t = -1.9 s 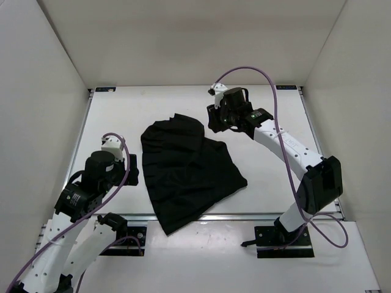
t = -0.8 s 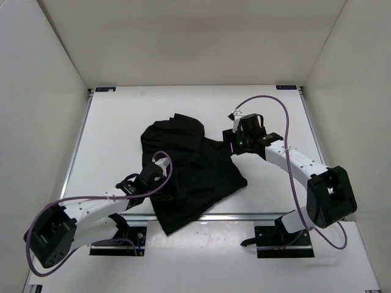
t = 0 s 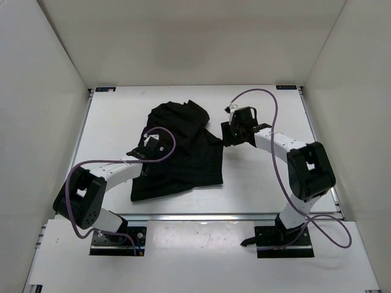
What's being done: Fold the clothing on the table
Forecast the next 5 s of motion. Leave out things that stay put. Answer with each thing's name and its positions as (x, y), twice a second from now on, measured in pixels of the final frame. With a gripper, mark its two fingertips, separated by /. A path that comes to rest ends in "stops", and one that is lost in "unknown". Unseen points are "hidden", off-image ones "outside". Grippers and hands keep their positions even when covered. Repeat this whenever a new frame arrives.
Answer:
black pleated skirt: (178, 153) (176, 153) (177, 152) (181, 150) (185, 148) (186, 147) (186, 147) (186, 147) (187, 147) (186, 147) (190, 151)
robot's left gripper: (157, 170)/(157, 170) (154, 170)/(154, 170) (145, 155)/(145, 155) (143, 128)/(161, 129) (143, 176)/(161, 174) (159, 184)/(174, 180) (158, 180)/(173, 176) (172, 188)/(179, 186) (172, 184)/(172, 184) (171, 188)/(171, 188) (166, 185)/(166, 185)
robot's right gripper: (223, 142)/(230, 140) (208, 143)/(213, 139) (226, 153)/(226, 153) (233, 167)/(238, 169) (210, 164)/(215, 163) (212, 167)/(217, 166) (216, 165)/(216, 165) (215, 166)/(215, 166) (217, 168)/(221, 167) (212, 171)/(214, 170) (232, 172)/(232, 172)

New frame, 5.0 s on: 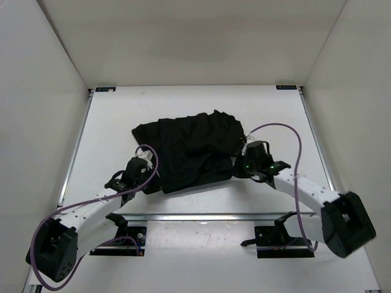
black pleated skirt: (190, 151) (193, 151) (193, 152) (193, 153) (196, 156) (200, 158) (202, 159) stops
robot's right gripper: (232, 172)/(232, 172) (237, 172)/(242, 173) (213, 175)/(221, 173) (218, 176)/(218, 176) (240, 174)/(240, 174) (232, 181)/(250, 179) (214, 190)/(232, 184) (222, 187)/(222, 187) (234, 180)/(234, 180) (231, 193)/(249, 191) (227, 194)/(244, 195)

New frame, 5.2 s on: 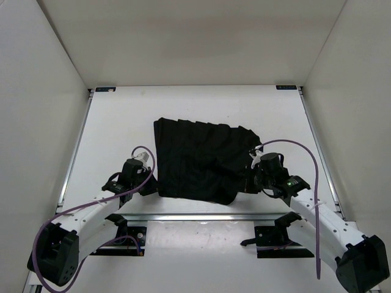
black pleated skirt: (203, 159) (203, 159) (204, 159) (201, 148) (197, 143) (191, 150) (191, 150) (193, 149) (193, 144) (194, 121) (196, 105)
robot's left gripper: (162, 187)/(163, 187) (163, 187)/(163, 187) (163, 186)/(163, 186) (164, 166)/(164, 166) (160, 186)/(160, 185) (161, 187)/(161, 187) (162, 186)/(162, 186) (161, 187)/(161, 187) (158, 147)/(159, 147) (156, 89)/(156, 89) (152, 83)/(152, 83)
robot's right gripper: (233, 188)/(233, 188) (217, 187)/(233, 187) (225, 196)/(238, 194) (235, 170)/(235, 170) (231, 194)/(250, 188) (226, 174)/(240, 178) (220, 172)/(231, 180) (228, 182)/(228, 182) (234, 144)/(234, 144) (231, 106)/(231, 106) (236, 88)/(236, 88)

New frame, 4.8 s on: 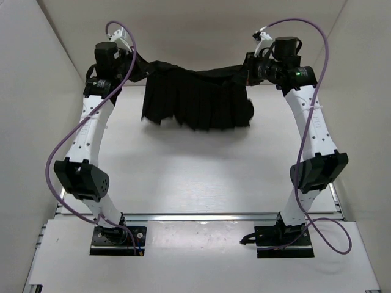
black pleated skirt: (197, 97) (196, 115) (195, 129) (195, 129) (196, 129) (197, 128) (200, 129) (202, 133) (198, 150) (195, 121) (199, 149)
robot's left gripper: (154, 66)/(154, 66) (157, 161)/(167, 156) (164, 164)/(172, 161) (156, 166)/(169, 161) (163, 165)/(166, 164) (166, 163)/(166, 163) (161, 142)/(161, 142) (144, 100)/(144, 100) (159, 105)/(159, 105) (152, 106)/(152, 106) (153, 95)/(153, 95)
robot's right gripper: (233, 79)/(233, 79) (226, 159)/(237, 159) (228, 148)/(231, 147) (234, 146)/(239, 147) (234, 160)/(243, 165) (233, 162)/(233, 162) (240, 141)/(240, 141) (252, 112)/(252, 112) (237, 109)/(237, 109) (241, 117)/(241, 117) (242, 102)/(242, 102)

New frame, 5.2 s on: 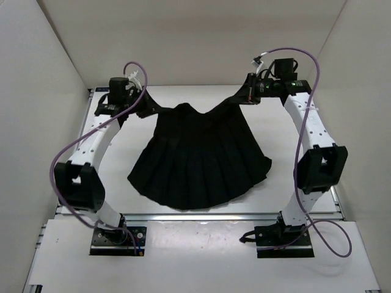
black pleated skirt: (200, 158) (198, 118) (198, 145) (199, 154) (199, 167) (197, 161) (194, 154) (192, 148) stops
robot's left gripper: (163, 107)/(163, 107) (152, 104)/(152, 104) (161, 178)/(161, 178) (158, 182)/(158, 182) (153, 189)/(153, 189) (156, 158)/(156, 158) (155, 139)/(157, 138) (147, 131)/(153, 126) (152, 140)/(165, 136) (163, 138)/(163, 138) (156, 132)/(156, 132)
robot's right gripper: (230, 101)/(230, 101) (244, 103)/(244, 103) (236, 176)/(236, 176) (239, 177)/(239, 177) (240, 200)/(240, 200) (244, 162)/(244, 162) (235, 129)/(235, 129) (236, 109)/(245, 112) (226, 129)/(234, 128) (215, 131)/(221, 129) (226, 132)/(226, 132)

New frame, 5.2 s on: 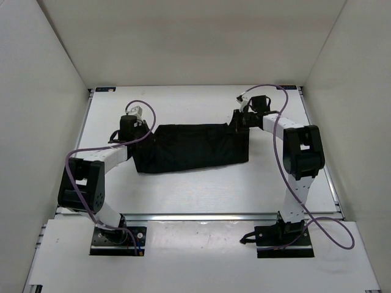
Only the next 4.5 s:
black pleated skirt: (192, 147) (192, 149) (192, 149) (192, 149) (192, 149) (193, 150) (201, 146) (199, 146) (191, 149) (186, 150)
robot's left gripper: (156, 136)/(156, 136) (151, 142)/(158, 139) (140, 135)/(149, 130) (143, 176)/(154, 167) (143, 176)/(153, 166) (142, 173)/(152, 164) (164, 166)/(164, 166) (171, 162)/(171, 162) stops
robot's right gripper: (227, 132)/(227, 132) (226, 130)/(231, 130) (244, 127)/(245, 127) (241, 154)/(253, 159) (235, 155)/(235, 155) (239, 156)/(239, 156) (253, 153)/(253, 153) (215, 130)/(215, 130) (175, 150)/(175, 150) (171, 163)/(171, 163)

